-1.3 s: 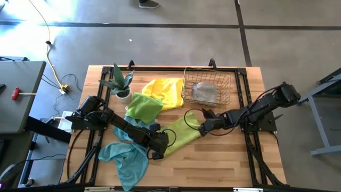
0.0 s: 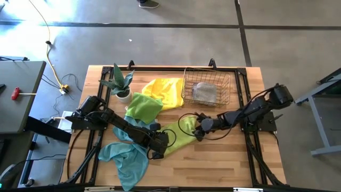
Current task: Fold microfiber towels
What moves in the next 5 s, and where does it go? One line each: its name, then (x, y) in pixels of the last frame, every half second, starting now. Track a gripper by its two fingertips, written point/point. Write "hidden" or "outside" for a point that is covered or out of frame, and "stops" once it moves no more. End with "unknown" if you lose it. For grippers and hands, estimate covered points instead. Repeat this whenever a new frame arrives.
lime green towel: (178, 134) (178, 134) (178, 134) (178, 134) (178, 134) (181, 135) (190, 135) (192, 133) (184, 134) (176, 135) (171, 135)
robot's left gripper: (163, 139)/(164, 143) (163, 140)/(164, 144) (163, 140)/(164, 144) (163, 140)/(164, 144) (163, 139)/(164, 143) (165, 141)/(165, 145) (166, 145)/(166, 149) (165, 147)/(165, 152) (164, 150)/(163, 154) (164, 148)/(164, 152) (161, 145)/(161, 149)
robot's right gripper: (193, 132)/(195, 129) (198, 127)/(201, 124) (197, 129)/(201, 125) (197, 129)/(199, 127) (199, 129)/(199, 129) (201, 129)/(201, 129) (214, 120)/(214, 120) (207, 129)/(207, 129) (194, 135)/(194, 135) (187, 133)/(187, 133) (176, 133)/(176, 133)

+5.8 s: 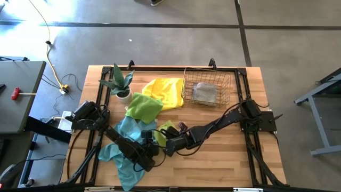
lime green towel: (167, 135) (168, 136) (168, 136) (171, 137) (179, 134) (184, 133) (183, 133) (182, 135) (181, 137) (181, 138) (181, 141)
robot's left gripper: (155, 143)/(155, 147) (155, 144)/(155, 148) (158, 150)/(158, 154) (160, 149)/(160, 154) (165, 147)/(166, 151) (174, 140)/(173, 144) (175, 134)/(175, 138) (173, 141)/(173, 145) (174, 140)/(174, 144) (170, 132)/(170, 136) (169, 137)/(169, 141)
robot's right gripper: (167, 138)/(167, 137) (164, 142)/(167, 137) (174, 138)/(177, 133) (183, 139)/(185, 134) (199, 128)/(200, 123) (205, 135)/(207, 131) (195, 150)/(198, 147) (194, 136)/(197, 133) (198, 138)/(201, 134) (196, 142)/(200, 139) (190, 144)/(195, 142)

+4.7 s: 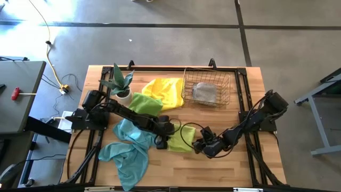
lime green towel: (181, 139) (181, 142) (181, 146) (181, 148) (180, 147) (179, 145) (182, 142) (193, 132) (203, 116) (203, 101) (204, 93)
robot's left gripper: (170, 135)/(169, 139) (169, 138)/(169, 142) (169, 144)/(169, 148) (171, 145)/(171, 149) (172, 146)/(172, 150) (172, 146)/(172, 150) (168, 152)/(168, 156) (165, 151)/(164, 155) (164, 146)/(164, 151) (163, 145)/(163, 149) (165, 138)/(165, 142)
robot's right gripper: (192, 143)/(197, 141) (190, 150)/(195, 148) (191, 152)/(196, 152) (188, 151)/(192, 151) (187, 146)/(191, 145) (189, 140)/(189, 140) (191, 139)/(191, 139) (202, 130)/(202, 130) (211, 114)/(211, 114) (210, 96)/(210, 96) (209, 83)/(209, 83)

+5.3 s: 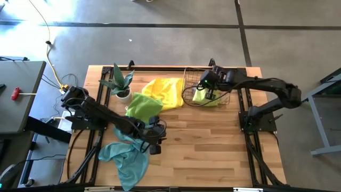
light blue towel: (136, 131) (136, 131) (136, 131) (136, 131) (137, 131) (141, 132) (152, 134) (158, 136) stops
robot's left gripper: (166, 134)/(166, 138) (167, 126)/(168, 130) (166, 125)/(167, 129) (163, 121)/(164, 125) (143, 136)/(144, 141) (149, 143)/(150, 146) (168, 145)/(169, 150) (150, 143)/(150, 147) (151, 150)/(151, 154) (153, 153)/(153, 157) (153, 152)/(153, 157)
robot's right gripper: (208, 82)/(208, 82) (209, 82)/(209, 82) (210, 81)/(211, 78) (207, 85)/(209, 81) (190, 116)/(190, 111) (183, 132)/(182, 127) (183, 131)/(183, 125) (177, 136)/(177, 130) (186, 154)/(184, 149) (187, 150)/(185, 145) (186, 145)/(185, 144)

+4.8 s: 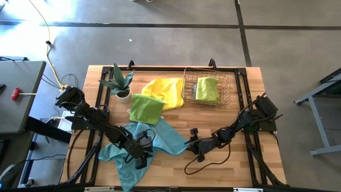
light blue towel: (158, 137) (158, 135) (158, 134) (158, 132) (159, 132) (160, 133) (160, 133) (160, 133) (162, 132) (165, 130) (167, 128)
teal towel: (129, 162) (129, 162) (129, 162) (129, 162) (129, 161) (130, 161) (131, 161) (131, 161) (135, 160) (143, 159) (151, 158)
robot's left gripper: (153, 153)/(153, 157) (157, 150)/(156, 154) (166, 142)/(166, 146) (170, 135)/(171, 142) (165, 135)/(165, 142) (156, 133)/(157, 139) (152, 132)/(153, 136) (147, 131)/(148, 134) (147, 135)/(147, 136) (148, 134)/(148, 134) (147, 123)/(147, 123)
robot's right gripper: (186, 147)/(185, 143) (185, 144)/(185, 144) (187, 143)/(187, 143) (189, 141)/(189, 141) (189, 140)/(189, 140) (189, 139)/(189, 139) (191, 137)/(191, 137) (191, 135)/(191, 135) (192, 132)/(192, 132) (193, 129)/(193, 129) (197, 118)/(197, 118)

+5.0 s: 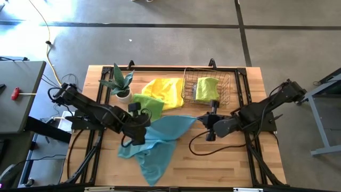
light blue towel: (167, 128) (160, 129) (150, 135) (143, 147) (151, 143) (167, 138) (177, 132) (187, 115) (194, 111) (195, 125) (193, 142)
robot's left gripper: (147, 123)/(147, 123) (133, 125)/(133, 125) (120, 143)/(120, 143) (100, 167)/(100, 167) (121, 155)/(121, 155) (140, 136)/(140, 136) (160, 130)/(160, 130) (167, 101)/(167, 101) (173, 92)/(173, 92) (172, 138)/(172, 138) (173, 163)/(173, 163)
robot's right gripper: (197, 118)/(197, 118) (187, 116)/(187, 116) (171, 127)/(171, 127) (164, 139)/(164, 139) (181, 120)/(181, 120) (194, 122)/(194, 122) (207, 123)/(207, 123) (218, 109)/(218, 109) (220, 95)/(220, 95) (231, 132)/(231, 132) (232, 147)/(232, 147)

